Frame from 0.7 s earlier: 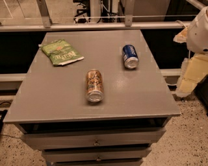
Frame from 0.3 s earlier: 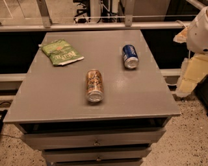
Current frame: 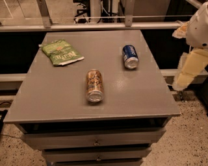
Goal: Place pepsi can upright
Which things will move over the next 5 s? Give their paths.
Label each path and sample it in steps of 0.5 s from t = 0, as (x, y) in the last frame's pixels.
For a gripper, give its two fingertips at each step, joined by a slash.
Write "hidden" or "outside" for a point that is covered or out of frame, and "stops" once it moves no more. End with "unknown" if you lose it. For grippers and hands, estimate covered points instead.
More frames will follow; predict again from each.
blue Pepsi can: (130, 57) (130, 57) (130, 57) (130, 57) (130, 57) (130, 57) (130, 57) (130, 56) (129, 54) (127, 48) (126, 43)
robot gripper: (177, 88)/(174, 35) (157, 72)/(162, 30) (137, 58)/(151, 27) (120, 48)/(140, 26) (111, 47)/(131, 29) (113, 51)/(137, 36) (115, 55)/(143, 43) (120, 54)/(136, 47) (119, 51)/(134, 45) (115, 45)/(128, 38) (114, 40)/(125, 31)

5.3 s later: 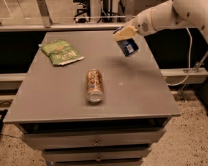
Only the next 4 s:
blue Pepsi can: (126, 41) (127, 43) (127, 47) (127, 50) (127, 52) (130, 54) (131, 54) (132, 55) (133, 55)
robot gripper: (115, 38)/(124, 27) (118, 40)/(123, 28) (120, 44)/(123, 31) (121, 47)/(125, 34) (124, 49)/(127, 36) (127, 50)/(130, 37) (129, 52)/(132, 39) (129, 54)/(134, 40) (130, 56)/(135, 42)

